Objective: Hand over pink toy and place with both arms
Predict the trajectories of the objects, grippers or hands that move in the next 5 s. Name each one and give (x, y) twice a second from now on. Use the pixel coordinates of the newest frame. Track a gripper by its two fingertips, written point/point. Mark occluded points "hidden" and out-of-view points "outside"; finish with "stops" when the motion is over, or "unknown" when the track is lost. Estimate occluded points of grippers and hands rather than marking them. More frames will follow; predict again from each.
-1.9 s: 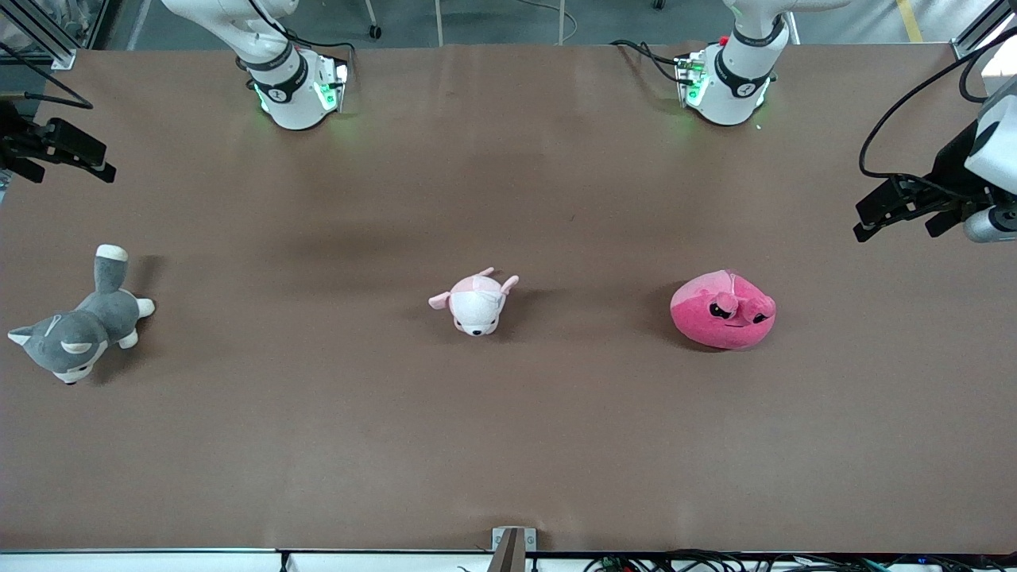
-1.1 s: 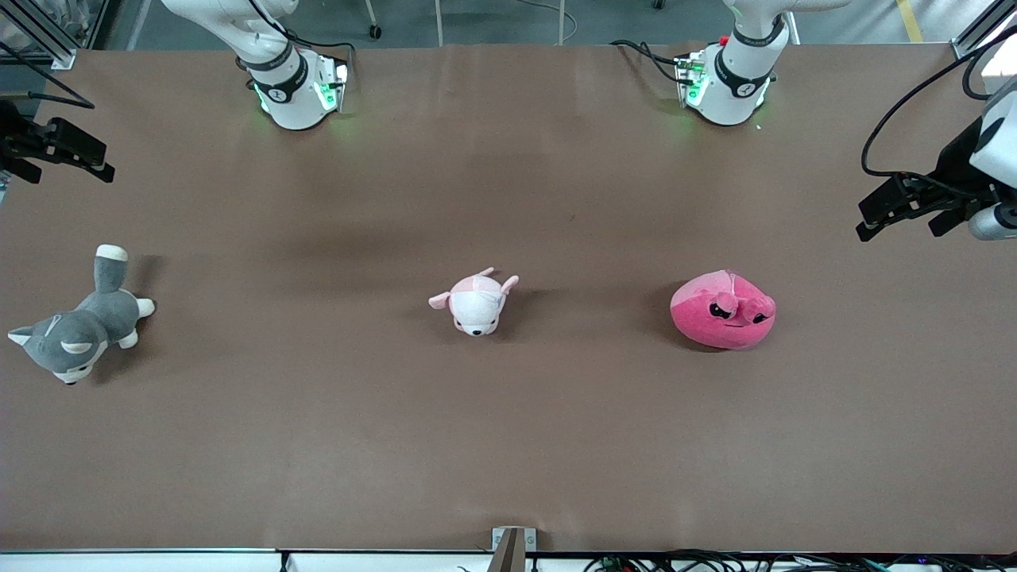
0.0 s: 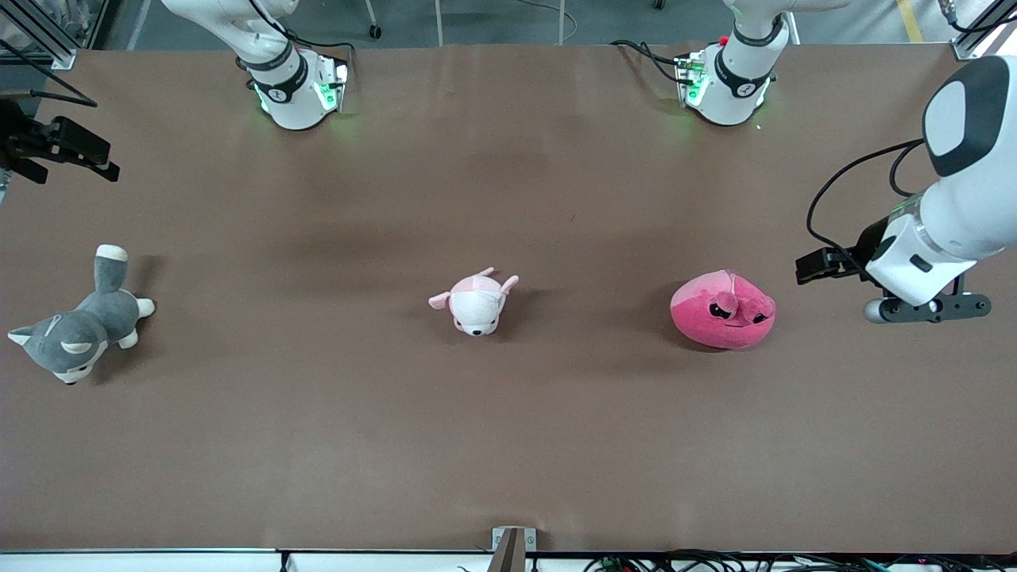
bright pink round plush toy: (723, 310) (723, 310) (723, 310) (722, 310) (722, 310) (723, 310) (717, 312) (670, 297) (567, 267) (495, 242) (464, 226)
robot's left gripper: (799, 280)/(856, 277) (776, 299)/(829, 295) (748, 307)/(796, 302) (735, 308)/(782, 301) (739, 310)/(776, 305) (749, 309)/(761, 307) (746, 307)/(751, 306) (690, 283)/(695, 282) (569, 231)/(575, 231) (497, 204)/(502, 204) (469, 192)/(475, 192)
robot's right gripper: (48, 177)/(115, 175) (49, 176)/(115, 174) (46, 175)/(113, 173) (43, 174)/(110, 172) (42, 173)/(110, 171) (40, 172)/(108, 171) (49, 187)/(114, 186) (75, 250)/(130, 254) (164, 242)/(206, 271) (282, 229)/(310, 273) (362, 208)/(384, 255)

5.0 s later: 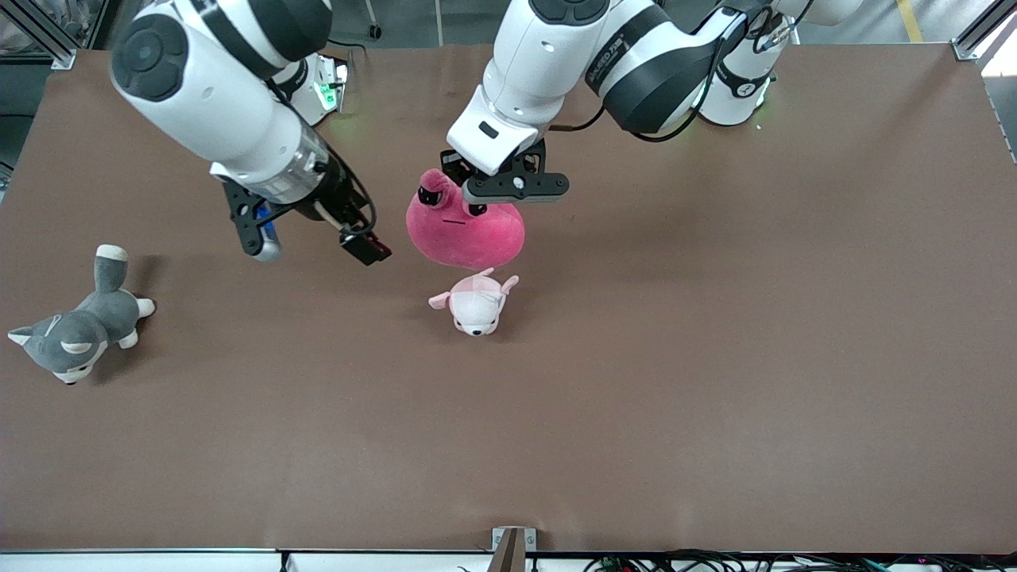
bright pink round plush toy: (464, 226) (469, 229) (468, 229) (469, 229) (471, 230) (469, 231) (447, 233) (381, 276) (341, 302) (312, 300) (289, 298)
robot's left gripper: (469, 192)/(475, 192) (469, 193)/(475, 193) (468, 194)/(473, 194) (468, 194)/(473, 194) (467, 194)/(473, 194) (467, 194)/(473, 194) (458, 196)/(484, 196) (460, 168)/(521, 170) (586, 167)/(652, 167) (697, 156)/(767, 159) (738, 171)/(805, 173)
robot's right gripper: (361, 208)/(383, 255) (411, 195)/(433, 241) (419, 188)/(442, 234) (417, 183)/(438, 223) (431, 185)/(444, 208) (434, 193)/(439, 201) (433, 194)/(437, 202) (366, 238)/(371, 246) (312, 276)/(317, 283) (268, 279)/(272, 283) (240, 279)/(245, 284)

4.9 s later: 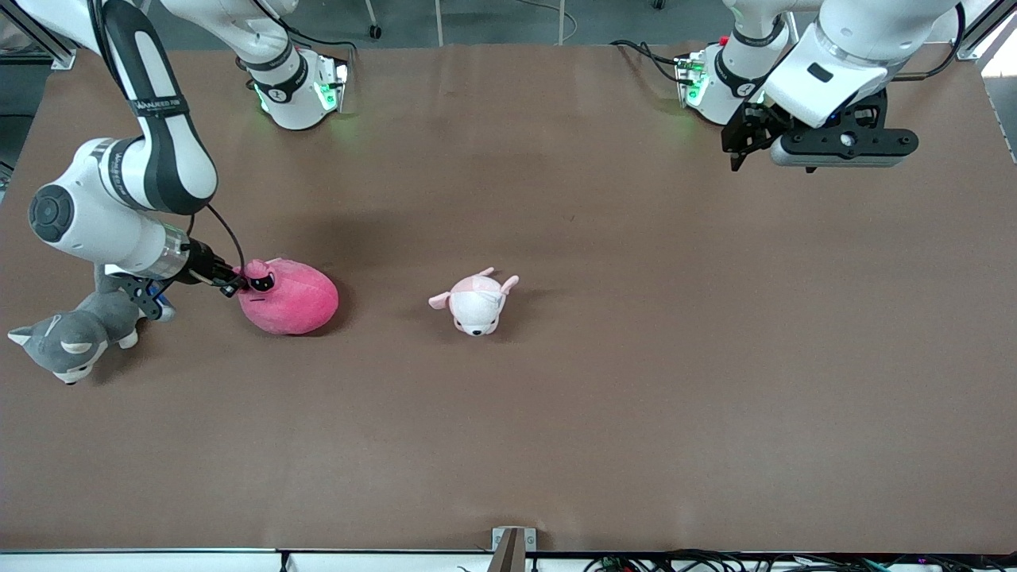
robot's left gripper: (735, 168)/(802, 169) (794, 197)/(862, 200) (828, 202)/(900, 206) (844, 207)/(916, 209) (845, 208)/(917, 210) (857, 213)/(928, 213) (856, 213)/(927, 213) (862, 212)/(932, 213) (867, 212)/(937, 213) stops
robot's right gripper: (241, 279)/(246, 284) (227, 273)/(247, 292) (167, 275)/(209, 291) (88, 276)/(148, 276) (48, 268)/(112, 267) (52, 248)/(114, 248) (63, 231)/(124, 230) (68, 210)/(132, 207) (52, 185)/(118, 182) (43, 170)/(112, 167) (36, 178)/(106, 174)

